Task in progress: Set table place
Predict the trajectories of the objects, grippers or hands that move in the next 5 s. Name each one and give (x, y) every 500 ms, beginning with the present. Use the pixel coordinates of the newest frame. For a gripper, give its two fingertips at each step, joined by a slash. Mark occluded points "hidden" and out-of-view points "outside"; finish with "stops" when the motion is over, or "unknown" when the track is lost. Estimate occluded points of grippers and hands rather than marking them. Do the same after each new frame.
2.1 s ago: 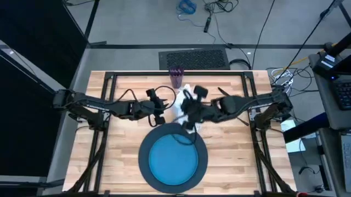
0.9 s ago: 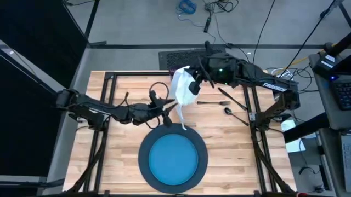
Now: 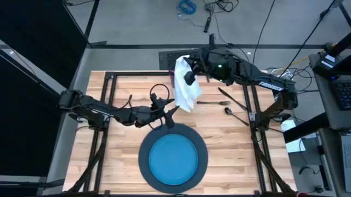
white cloth napkin: (186, 85) (185, 86) (183, 88) (182, 89) (180, 90) (173, 90) (161, 88) (167, 101) (177, 111) (194, 114) (191, 111)
left gripper: (175, 99)/(180, 106) (174, 96)/(180, 103) (174, 94)/(180, 100) (174, 93)/(179, 98) (173, 97)/(174, 98) (156, 92)/(157, 93) (132, 80)/(133, 82) (131, 93)/(132, 95) (133, 106)/(134, 108) (149, 120)/(149, 121) (173, 125)/(174, 127)
right gripper: (184, 57)/(184, 59) (181, 59)/(182, 61) (178, 61)/(179, 63) (176, 63)/(177, 64) (179, 61)/(180, 63) (185, 61)/(185, 62) (185, 65)/(186, 67) (188, 81)/(189, 83) (191, 94)/(191, 96) (192, 94)/(193, 95) (193, 91)/(193, 93)

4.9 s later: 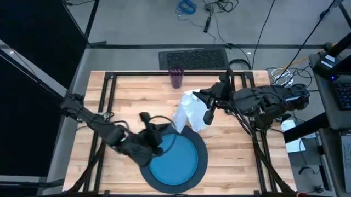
white cloth napkin: (191, 111) (192, 112) (193, 114) (193, 115) (191, 117) (179, 119) (161, 125) (157, 132) (160, 129) (165, 125) (167, 122)
left gripper: (170, 123)/(171, 125) (177, 122)/(181, 126) (182, 119)/(189, 124) (183, 119)/(191, 124) (177, 122)/(181, 126) (161, 118)/(161, 121) (135, 110)/(133, 115) (126, 113)/(124, 118) (131, 111)/(129, 113) (136, 108)/(135, 109) (146, 104)/(145, 106)
right gripper: (192, 91)/(193, 93) (193, 93)/(194, 95) (194, 96)/(194, 98) (194, 97)/(195, 99) (195, 97)/(195, 99) (192, 101)/(193, 103) (186, 113)/(186, 115) (183, 119)/(184, 120) (184, 109)/(184, 111) (186, 103)/(186, 105) (186, 98)/(187, 100)

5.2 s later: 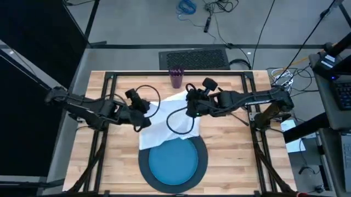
white cloth napkin: (168, 120) (169, 116) (172, 107) (174, 105) (175, 106) stops
left gripper: (150, 102)/(149, 105) (152, 97)/(152, 100) (152, 85)/(152, 87) (155, 84)/(156, 86) (159, 89)/(159, 92) (163, 94)/(163, 97) (163, 96)/(164, 99) (163, 97)/(164, 100) (162, 96)/(163, 100) (162, 94)/(162, 97) (161, 89)/(161, 91)
right gripper: (186, 95)/(187, 97) (185, 83)/(185, 85) (188, 76)/(189, 78) (188, 77)/(189, 79) (191, 80)/(192, 84) (194, 83)/(195, 88) (192, 91)/(194, 96) (190, 99)/(191, 105) (192, 105)/(194, 110) (196, 111)/(198, 115) (198, 113)/(200, 117)

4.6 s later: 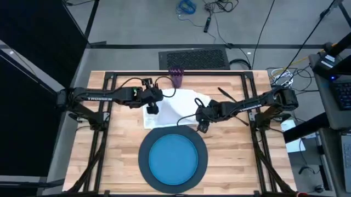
white cloth napkin: (176, 108) (175, 107) (176, 107) (176, 107) (178, 108) (181, 107) stops
right gripper: (197, 112)/(199, 116) (199, 113)/(200, 118) (199, 113)/(200, 118) (199, 113)/(200, 117) (206, 113)/(208, 115) (213, 111)/(215, 113) (218, 109)/(220, 110) (218, 106)/(220, 106) (213, 106)/(218, 104) (209, 113)/(215, 111) (210, 122)/(214, 121)

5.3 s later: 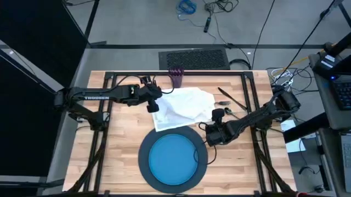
left gripper: (160, 90)/(161, 92) (160, 90)/(161, 92) (160, 90)/(161, 92) (160, 90)/(161, 92) (160, 90)/(161, 92) (160, 90)/(161, 92) (160, 90)/(161, 92) (160, 91)/(160, 93) (159, 92)/(160, 95) (157, 95)/(157, 98) (154, 98)/(155, 101)
right gripper: (210, 124)/(214, 123) (209, 123)/(214, 121) (208, 122)/(213, 120) (207, 121)/(212, 119) (208, 121)/(213, 120) (208, 120)/(213, 119) (207, 116)/(212, 115) (209, 114)/(213, 112) (212, 114)/(214, 113) (214, 117)/(216, 116) (216, 119)/(218, 118)

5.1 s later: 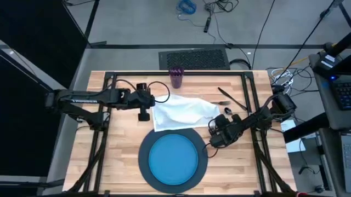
left gripper: (154, 99)/(154, 101) (157, 96)/(157, 99) (159, 93)/(161, 97) (162, 92)/(164, 96) (163, 100)/(165, 104) (164, 107)/(166, 112) (164, 109)/(166, 114) stops
right gripper: (217, 120)/(219, 119) (213, 119)/(217, 116) (208, 118)/(214, 113) (204, 116)/(211, 110) (197, 111)/(202, 104) (191, 106)/(194, 99) (183, 107)/(185, 98) (181, 111)/(185, 101) (187, 113)/(189, 106) (188, 112)/(188, 107) (188, 112)/(186, 108)

